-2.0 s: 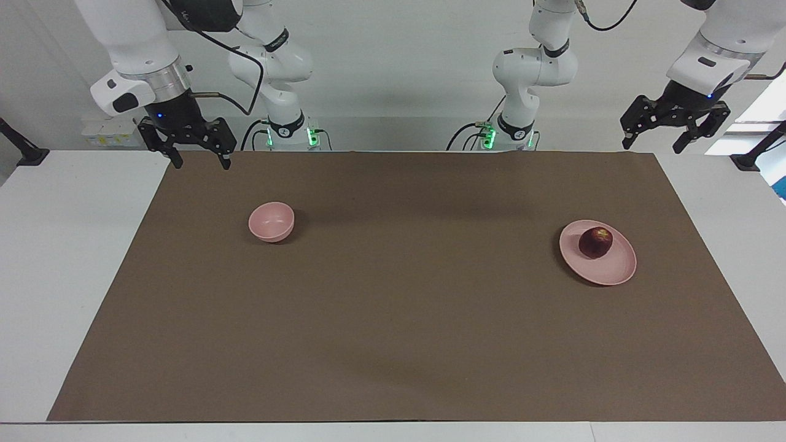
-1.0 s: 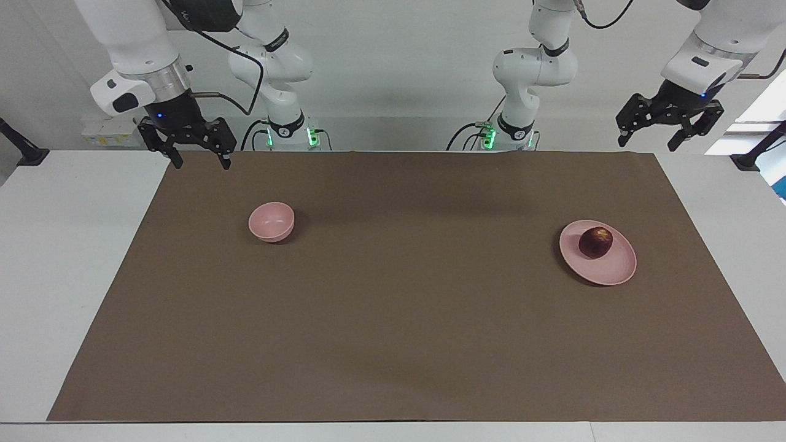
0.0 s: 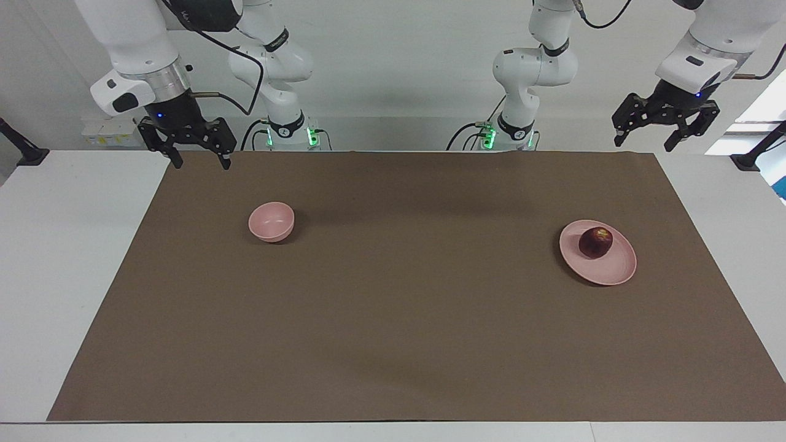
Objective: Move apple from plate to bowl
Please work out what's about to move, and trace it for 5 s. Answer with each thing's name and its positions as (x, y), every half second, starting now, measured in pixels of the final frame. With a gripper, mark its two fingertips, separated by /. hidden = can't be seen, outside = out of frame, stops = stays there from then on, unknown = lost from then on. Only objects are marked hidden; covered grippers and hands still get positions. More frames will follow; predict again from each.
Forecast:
dark red apple: (596, 242) (596, 242) (596, 242) (596, 242) (596, 242) (596, 242) (595, 245) (589, 253) (527, 252) (470, 242) (441, 232)
robot's left gripper: (620, 144)/(667, 148) (622, 151)/(668, 155) (615, 175)/(660, 178) (604, 209)/(645, 212) (595, 235)/(631, 236) (584, 245)/(616, 246) (589, 246)/(612, 247) (585, 255)/(609, 256) (528, 253)/(546, 257) (469, 241)/(486, 247) (439, 231)/(456, 237)
robot's right gripper: (181, 165)/(226, 166) (181, 165)/(226, 166) (181, 165)/(226, 166) (181, 165)/(226, 166) (181, 165)/(226, 166) (188, 166)/(232, 166) (236, 185)/(277, 182) (304, 198)/(339, 202) (363, 195)/(389, 209) (406, 211)/(424, 232) (422, 231)/(436, 257)

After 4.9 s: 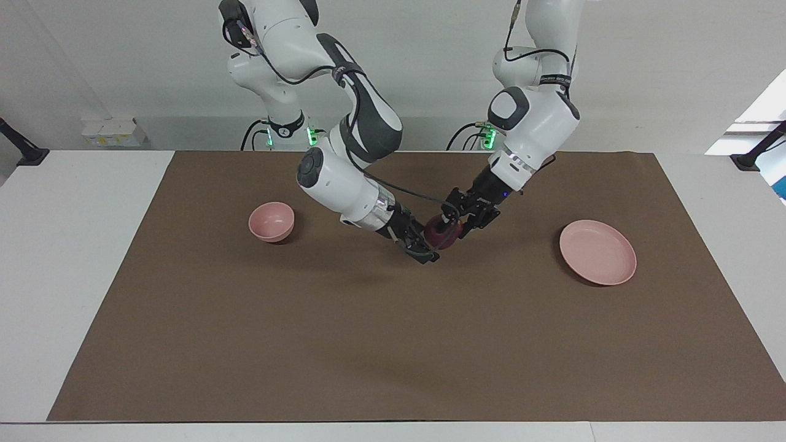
dark red apple: (441, 232) (440, 230) (441, 228) (441, 228) (429, 230) (389, 231) (338, 237) (305, 238) (286, 230) (274, 226) (277, 226)
robot's left gripper: (440, 231)/(457, 237) (436, 230)/(454, 236) (435, 229)/(453, 236) (435, 226)/(457, 235) (467, 224)/(496, 233) (515, 221)/(551, 227) (550, 201)/(593, 206) (584, 167)/(630, 171) (601, 165)/(647, 169) (617, 160)/(665, 164) (622, 158)/(670, 162)
robot's right gripper: (422, 231)/(435, 257) (426, 228)/(441, 253) (433, 229)/(445, 248) (434, 230)/(445, 248) (426, 234)/(439, 250) (378, 237)/(397, 247) (330, 244)/(355, 246) (285, 250)/(311, 247) (268, 234)/(292, 230) (259, 234)/(288, 229) (245, 221)/(281, 218)

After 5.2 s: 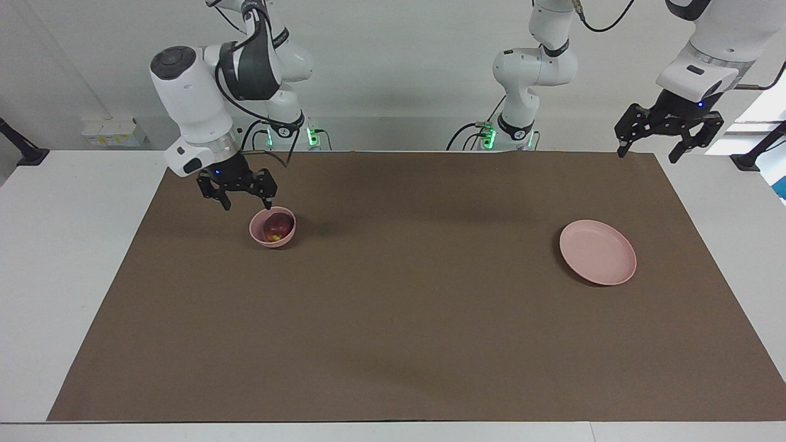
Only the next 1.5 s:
robot's right gripper: (230, 207)/(268, 207) (197, 170)/(239, 171) (183, 168)/(227, 170) (182, 173)/(227, 174)

